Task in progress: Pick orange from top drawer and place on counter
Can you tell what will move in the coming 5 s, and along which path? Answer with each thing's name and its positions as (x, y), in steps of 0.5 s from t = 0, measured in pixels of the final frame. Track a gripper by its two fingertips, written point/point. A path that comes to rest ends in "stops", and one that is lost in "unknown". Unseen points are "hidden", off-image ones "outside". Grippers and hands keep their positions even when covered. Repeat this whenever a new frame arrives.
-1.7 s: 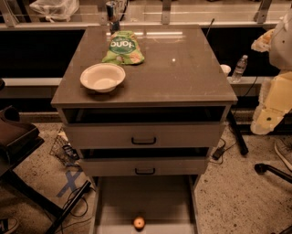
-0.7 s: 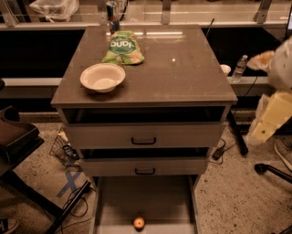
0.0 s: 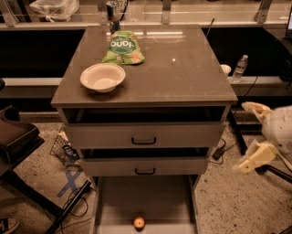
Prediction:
robot gripper: (242, 105)/(235, 170) (253, 105)/(243, 171) (246, 118)/(236, 182) (230, 136)/(221, 196) (214, 155)/(207, 211) (208, 158)/(201, 213) (201, 162)/(196, 214) (187, 170)/(185, 218) (177, 178)/(179, 224) (168, 184)/(172, 228) (161, 186)/(163, 228)

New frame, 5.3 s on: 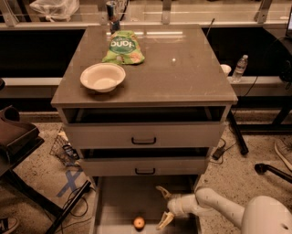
orange: (139, 223) (139, 223) (139, 223) (139, 223) (139, 223) (139, 219) (139, 218) (145, 211) (160, 200) (186, 183) (207, 170)
robot gripper: (156, 187)/(157, 229) (147, 190)/(150, 231) (140, 193)/(147, 232) (137, 197)/(145, 232) (134, 201)/(141, 232) (133, 210)/(137, 226) (133, 212)/(136, 226) (139, 205)/(141, 219) (155, 193)/(156, 208) (181, 176)/(182, 190) (201, 162)/(202, 177)

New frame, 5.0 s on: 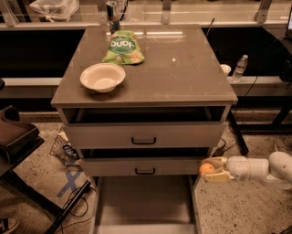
orange: (207, 170) (217, 163) (227, 152) (241, 119) (247, 86) (246, 60) (241, 50) (225, 37) (203, 24) (188, 17) (182, 18)
robot gripper: (201, 162)/(202, 177) (210, 156)/(211, 169) (220, 145)/(221, 159) (235, 112)/(233, 125) (240, 80)/(237, 91) (240, 55)/(235, 65) (235, 46)/(229, 53) (220, 33)/(214, 39) (199, 18)/(194, 23) (184, 11)/(179, 14) (178, 13)/(173, 16)

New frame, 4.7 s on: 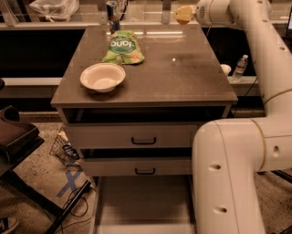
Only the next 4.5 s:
orange: (183, 17) (181, 19) (182, 20) (184, 22) (185, 30) (185, 39) (182, 47) stops
robot gripper: (179, 12)/(174, 15) (177, 13)/(172, 16) (178, 15)/(173, 18) (180, 17)/(175, 21) (181, 25)/(176, 29) (180, 34)/(175, 38) (177, 42)/(172, 46) (177, 42)/(172, 46) (178, 40)/(170, 47) (179, 39)/(169, 48)

